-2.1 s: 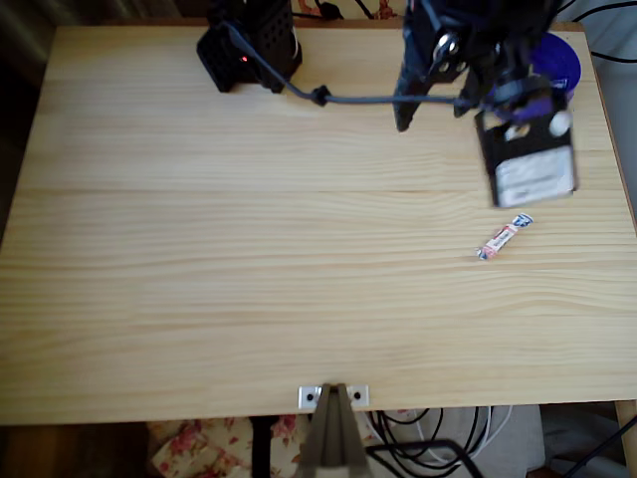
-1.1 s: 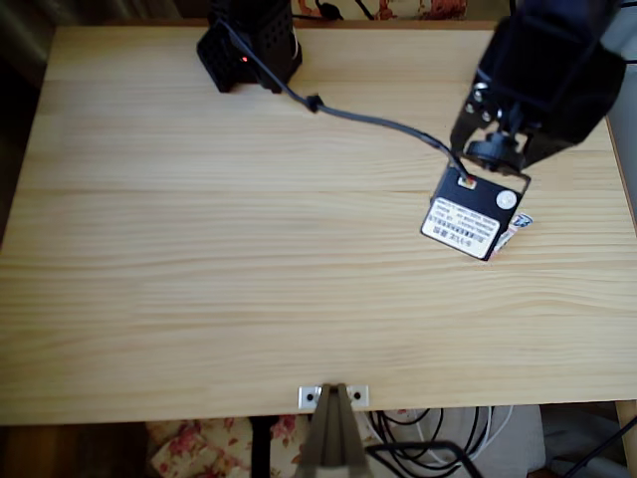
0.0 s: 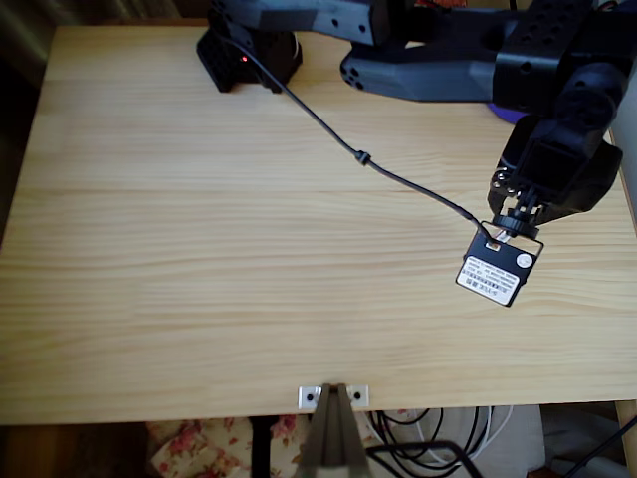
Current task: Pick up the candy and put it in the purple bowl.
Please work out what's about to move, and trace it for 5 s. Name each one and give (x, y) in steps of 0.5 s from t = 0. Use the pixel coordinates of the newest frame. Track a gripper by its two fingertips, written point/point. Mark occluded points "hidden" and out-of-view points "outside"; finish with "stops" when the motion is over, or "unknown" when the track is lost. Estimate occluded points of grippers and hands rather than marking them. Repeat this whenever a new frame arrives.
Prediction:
wrapped candy: (505, 236) (505, 236) (505, 236) (505, 238) (505, 240) (509, 238) (555, 203) hidden hidden hidden (564, 16)
gripper: (525, 225)/(502, 214) (532, 241)/(502, 227) (532, 242)/(502, 228) (514, 247)/(488, 234) (512, 249)/(504, 244) (519, 242)/(509, 238) (580, 124)/(565, 128) outside outside outside/(560, 2) (574, 16)/(570, 25)

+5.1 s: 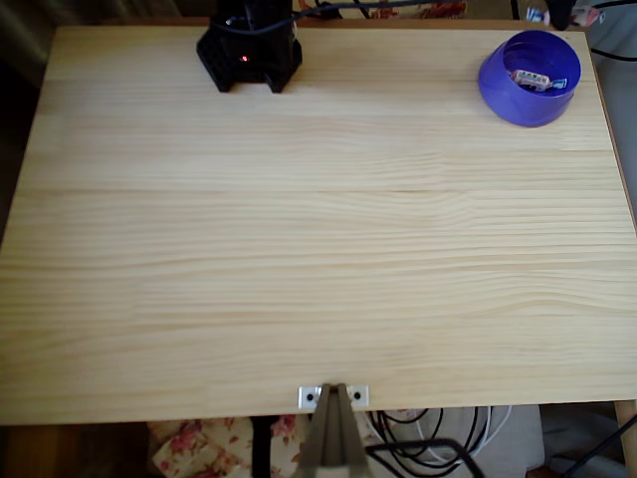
wrapped candy: (564, 16) (535, 73) (537, 69) stops
gripper: (578, 12)/(574, 22) (568, 27)/(559, 45) (554, 36)/(554, 36) (436, 113)/(436, 113) (274, 168)/(274, 168) (234, 166)/(234, 166) (252, 174)/(252, 174) (246, 176)/(246, 176) stops

